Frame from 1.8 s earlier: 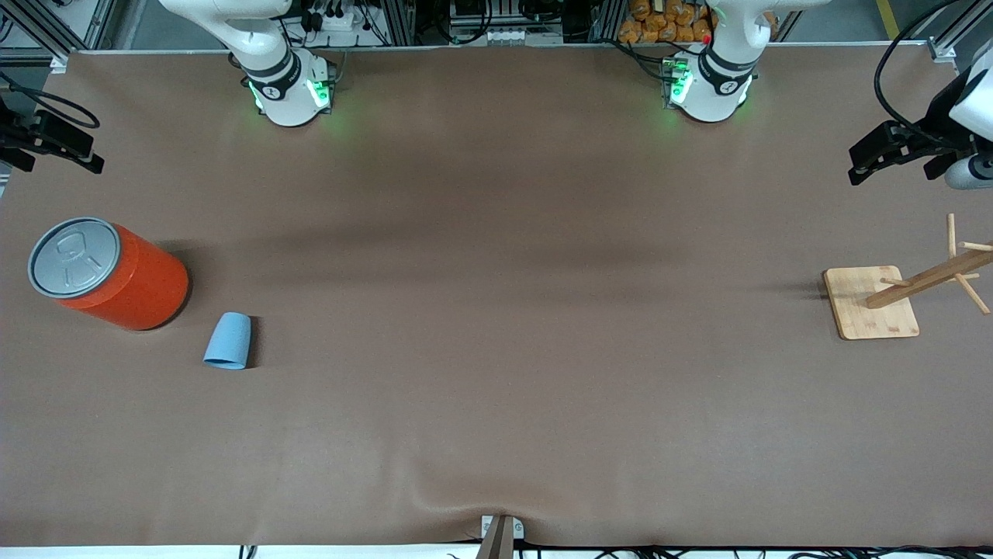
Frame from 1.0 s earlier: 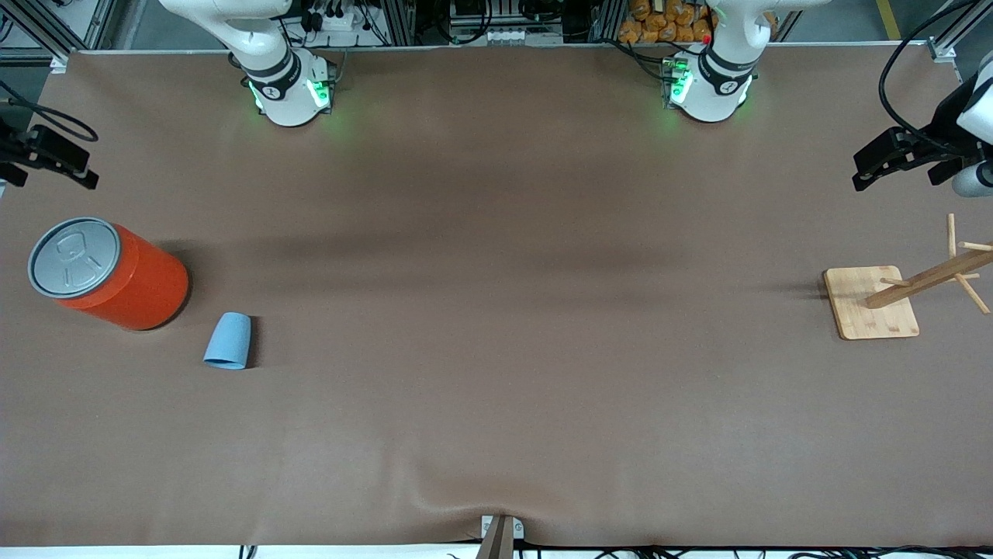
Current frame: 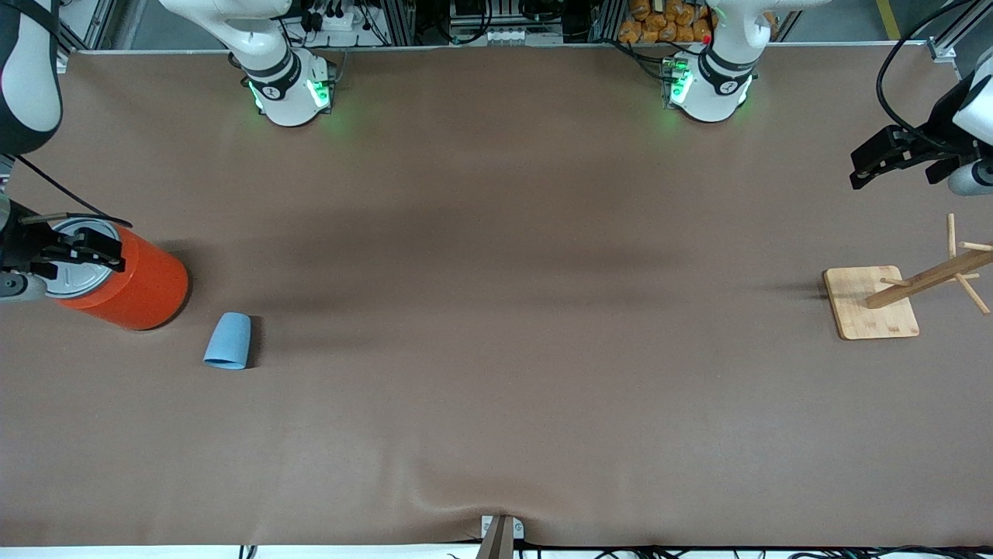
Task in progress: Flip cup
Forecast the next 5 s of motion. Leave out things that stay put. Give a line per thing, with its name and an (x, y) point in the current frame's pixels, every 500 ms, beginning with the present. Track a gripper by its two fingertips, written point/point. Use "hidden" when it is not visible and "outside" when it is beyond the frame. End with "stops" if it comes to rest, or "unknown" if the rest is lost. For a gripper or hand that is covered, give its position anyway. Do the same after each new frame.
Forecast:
light blue cup: (228, 342) (228, 342) (228, 342) (228, 342) (228, 342) (226, 341) (224, 341) (225, 342) (226, 347) (284, 352) (404, 311)
robot's left gripper: (856, 184)/(925, 178) (854, 191)/(923, 185) (853, 192)/(922, 187) (850, 197)/(918, 192) (849, 201)/(918, 196) (849, 202)/(918, 197) (849, 202)/(918, 197) (848, 201)/(917, 197) (847, 202)/(916, 198) stops
robot's right gripper: (56, 273)/(119, 266) (137, 312)/(186, 306) (188, 336)/(232, 335) (209, 334)/(250, 335) (199, 338)/(242, 338) (197, 341)/(239, 342) (204, 342)/(244, 343) (208, 342)/(242, 344) (203, 353)/(238, 346) (265, 361)/(296, 340) (390, 322)/(409, 291)

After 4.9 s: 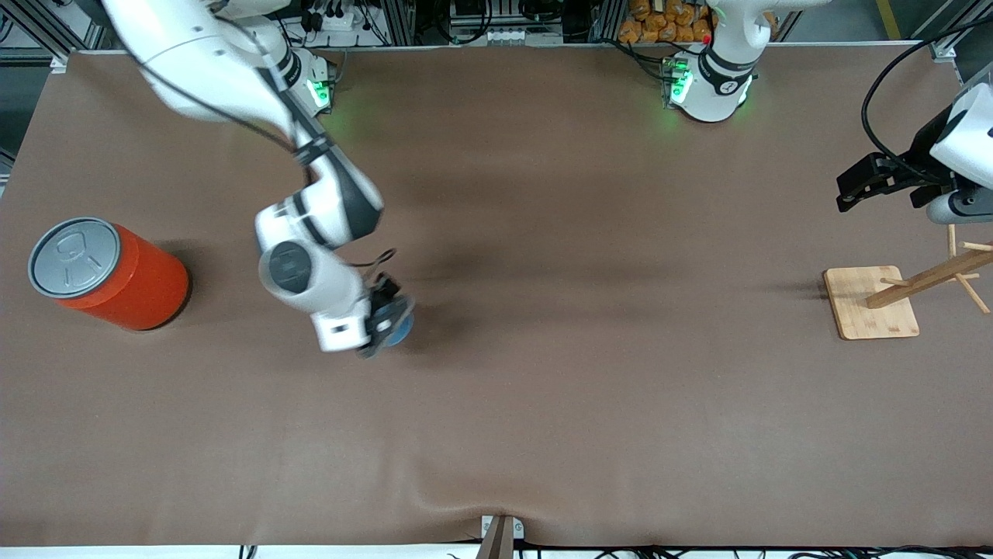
light blue cup: (393, 320) (456, 270) stops
robot's left gripper: (842, 206)/(910, 202) (841, 207)/(909, 203) (836, 210)/(903, 206) (834, 211)/(901, 207) (782, 211)/(841, 212) (672, 253)/(713, 256) (582, 263)/(615, 264) (520, 275)/(546, 274) (503, 276)/(522, 274) (478, 262)/(494, 261) (472, 263)/(487, 262)
robot's right gripper: (368, 333)/(390, 304) (455, 283)/(463, 251) (463, 283)/(465, 253) (463, 292)/(467, 256) (423, 255)/(450, 220) (232, 302)/(280, 279) (93, 249)/(151, 240) (27, 202)/(91, 197) (24, 178)/(89, 176) (10, 175)/(77, 173) (14, 171)/(81, 175)

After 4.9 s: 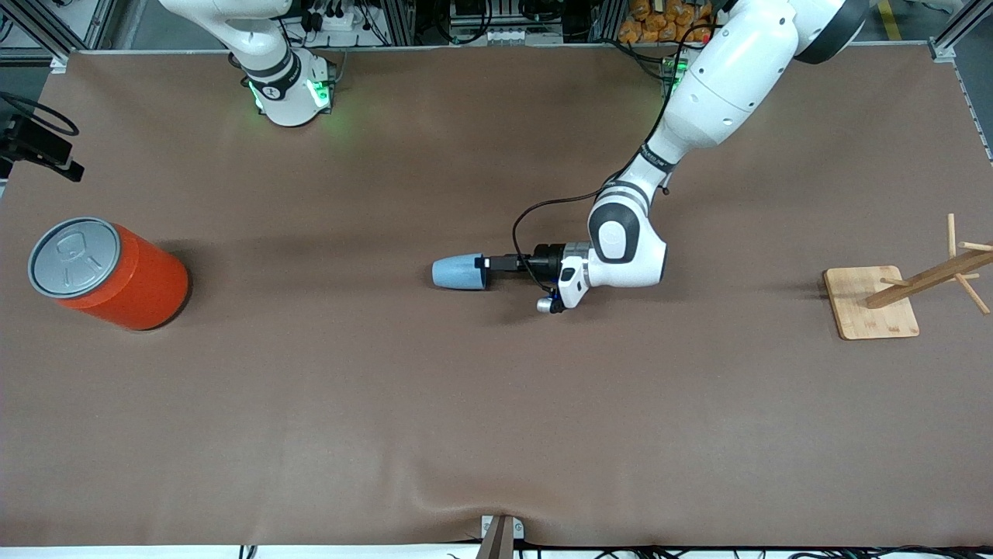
light blue cup: (459, 273) (460, 274) (464, 276) (524, 318) (653, 331) (726, 331) (736, 325) (729, 319) stops
robot's left gripper: (474, 263)/(489, 262) (462, 264)/(475, 263) (466, 275)/(468, 275) (525, 319)/(526, 319) (651, 331)/(653, 331) (716, 333)/(719, 333) (724, 327)/(726, 327) (720, 330)/(735, 327) (759, 319)/(806, 309) (866, 279)/(928, 271) (883, 229)/(951, 221)
robot's right gripper: (10, 172)/(77, 175) (22, 162)/(88, 166) (18, 159)/(86, 163) (29, 158)/(95, 162) stops

